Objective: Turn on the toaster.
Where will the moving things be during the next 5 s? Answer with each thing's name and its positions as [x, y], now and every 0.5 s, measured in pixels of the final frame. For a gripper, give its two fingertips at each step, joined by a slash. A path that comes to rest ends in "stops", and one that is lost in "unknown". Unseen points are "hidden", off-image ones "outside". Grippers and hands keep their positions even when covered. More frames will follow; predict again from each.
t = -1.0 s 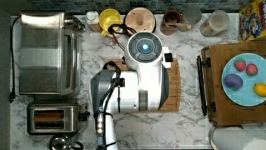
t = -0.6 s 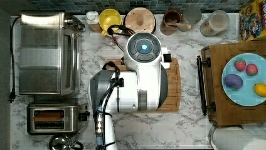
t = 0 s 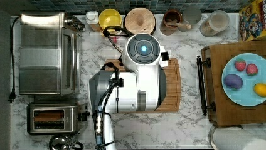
gripper: [134, 70]/[131, 67] [120, 75]/[117, 73] [104, 85]/[101, 84] [94, 107]/[90, 107] [87, 114]/[83, 114] [87, 115]/[83, 115] [85, 118]/[82, 118] [88, 118]/[84, 119] [89, 117]/[85, 118] [90, 114]/[86, 115] [90, 113]/[86, 113]

